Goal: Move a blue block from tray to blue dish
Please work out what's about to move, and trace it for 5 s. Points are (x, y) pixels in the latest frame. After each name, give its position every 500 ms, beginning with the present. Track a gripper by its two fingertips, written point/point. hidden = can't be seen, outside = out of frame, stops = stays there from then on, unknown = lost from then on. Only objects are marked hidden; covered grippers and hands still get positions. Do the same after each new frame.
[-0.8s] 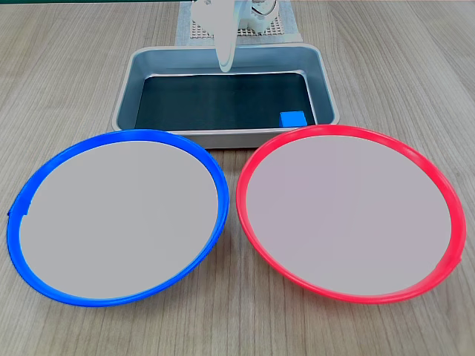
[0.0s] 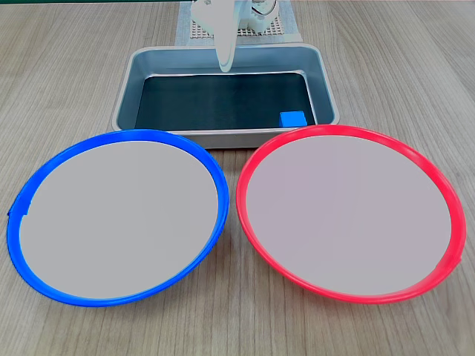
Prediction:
blue block: (292, 124) (292, 124) (292, 124) (292, 124) (289, 124) (270, 123) (263, 62) (174, 125) (139, 215) (157, 229) (157, 229)
white robot gripper: (226, 70)/(224, 65) (237, 59)/(238, 53) (248, 56)/(262, 53) (259, 91)/(311, 94) (256, 122)/(305, 120) (250, 126)/(286, 125) (252, 68)/(278, 67) (171, 128)/(177, 130) (129, 216)/(121, 207) (185, 136)/(180, 127) (223, 73)/(222, 67)

